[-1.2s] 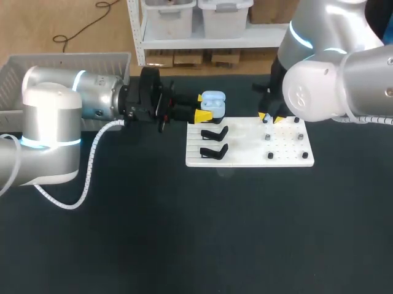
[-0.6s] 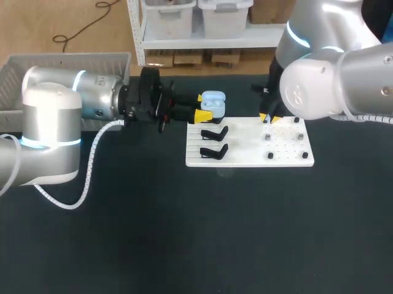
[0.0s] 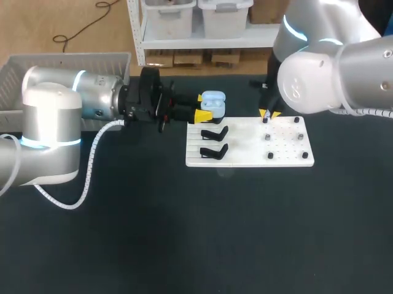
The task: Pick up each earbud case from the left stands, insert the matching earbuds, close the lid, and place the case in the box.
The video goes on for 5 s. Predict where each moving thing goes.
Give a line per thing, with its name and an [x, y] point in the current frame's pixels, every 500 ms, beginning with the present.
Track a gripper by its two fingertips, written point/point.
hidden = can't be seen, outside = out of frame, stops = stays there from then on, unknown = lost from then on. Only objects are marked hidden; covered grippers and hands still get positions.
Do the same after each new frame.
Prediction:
light blue earbud: [266, 115] [270, 94] [265, 71] [238, 66] [228, 65] [217, 70] [210, 82] [210, 88] [211, 95] [210, 99] [210, 101]
robot's right gripper: [265, 116]/[271, 117] [267, 96]/[273, 96] [267, 73]/[273, 72] [235, 64]/[241, 61] [228, 66]/[234, 63] [215, 72]/[221, 69] [210, 85]/[215, 81] [208, 89]/[213, 86] [209, 97]/[214, 94] [210, 100]/[215, 96] [208, 102]/[213, 99]

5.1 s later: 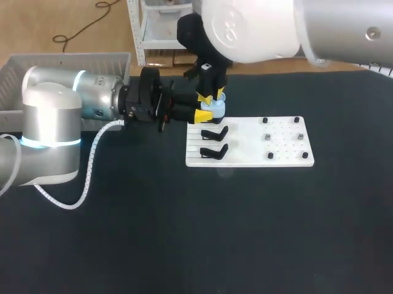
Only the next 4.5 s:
light blue earbud case: [213, 105] [213, 105] [213, 105] [213, 105] [213, 105] [213, 105] [213, 105] [213, 106] [205, 93] [163, 67]
robot's left gripper: [213, 106]/[212, 113] [213, 106]/[212, 113] [213, 106]/[212, 113] [213, 106]/[212, 113] [213, 106]/[212, 113] [213, 106]/[212, 113] [213, 106]/[212, 113] [213, 106]/[212, 113] [208, 92]/[208, 99] [163, 67]/[165, 72]
robot's right gripper: [208, 102]/[213, 99] [208, 102]/[213, 99] [208, 103]/[213, 100] [196, 102]/[217, 89] [217, 78]/[254, 71] [220, 82]/[259, 81] [215, 92]/[253, 90] [218, 83]/[257, 80] [225, 71]/[265, 58] [232, 79]/[273, 65]

